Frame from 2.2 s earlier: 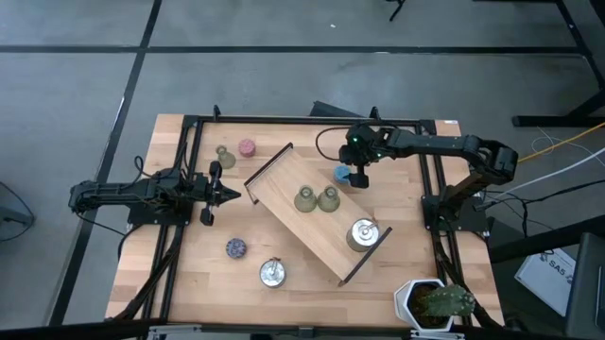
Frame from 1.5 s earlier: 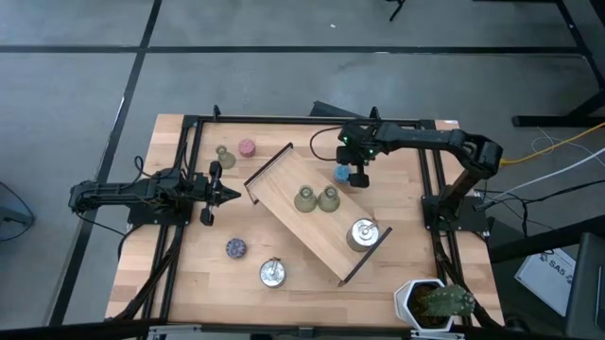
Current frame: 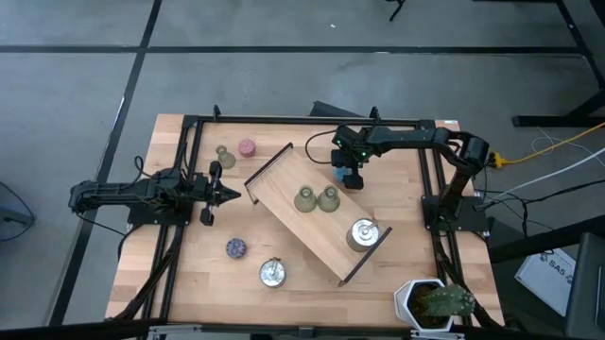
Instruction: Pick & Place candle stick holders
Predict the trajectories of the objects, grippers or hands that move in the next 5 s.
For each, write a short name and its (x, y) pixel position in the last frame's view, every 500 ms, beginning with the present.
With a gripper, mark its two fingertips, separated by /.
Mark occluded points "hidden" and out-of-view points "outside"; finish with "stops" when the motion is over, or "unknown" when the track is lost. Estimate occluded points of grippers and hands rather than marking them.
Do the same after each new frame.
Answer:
blue round candle holder: (342, 174) (342, 173) (345, 170) (346, 157) (344, 152) (341, 146) (324, 152) (307, 158) (296, 165) stops
robot's right gripper: (343, 181)/(342, 163) (343, 180)/(342, 164) (346, 178)/(346, 163) (345, 165)/(346, 149) (344, 156)/(345, 140) (342, 155)/(341, 138) (330, 156)/(327, 138) (311, 167)/(306, 149) (299, 172)/(295, 155) stops

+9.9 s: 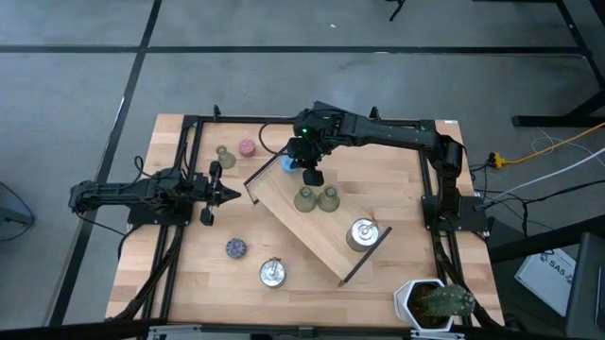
robot's right gripper: (293, 166)/(293, 166) (293, 162)/(293, 162) (293, 161)/(293, 161) (293, 161)/(293, 161) (295, 153)/(295, 153) (298, 150)/(298, 150) (311, 149)/(311, 149) (329, 142)/(329, 142) (345, 152)/(345, 152) (363, 169)/(363, 169) (371, 174)/(371, 174)

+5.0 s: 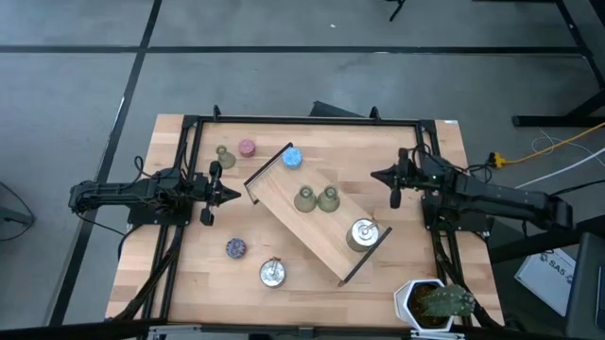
robot's right gripper: (371, 174)/(371, 174) (372, 177)/(372, 177) (373, 185)/(373, 185) (375, 188)/(375, 188) (378, 191)/(378, 191) (380, 196)/(380, 196) stops

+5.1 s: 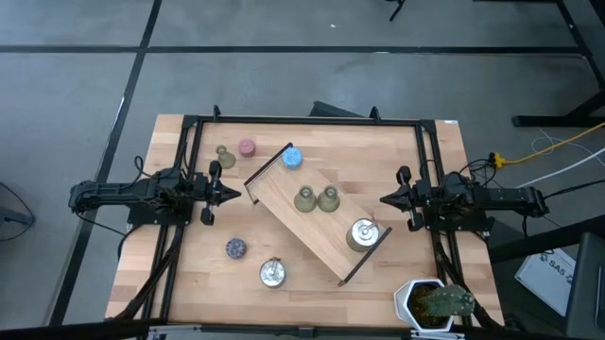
robot's left gripper: (241, 195)/(241, 195) (241, 194)/(241, 195) (241, 194)/(241, 195) (239, 194)/(239, 194) (238, 197)/(238, 197) (232, 191)/(232, 191) (237, 190)/(237, 190) (244, 186)/(244, 186) (253, 186)/(253, 186) (256, 204)/(256, 204) (262, 240)/(262, 240)

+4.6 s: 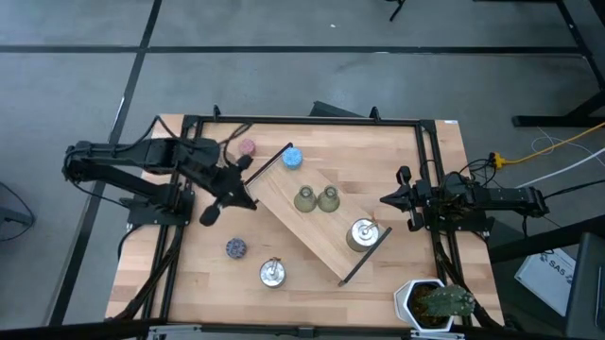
robot's left gripper: (257, 209)/(257, 209) (263, 247)/(263, 248) (268, 262)/(264, 267) (272, 253)/(263, 271) (270, 263)/(255, 286) (273, 261)/(256, 286) (278, 262)/(264, 288) (281, 264)/(259, 282) (287, 267)/(262, 280) (289, 275)/(264, 287) (286, 266)/(261, 280)

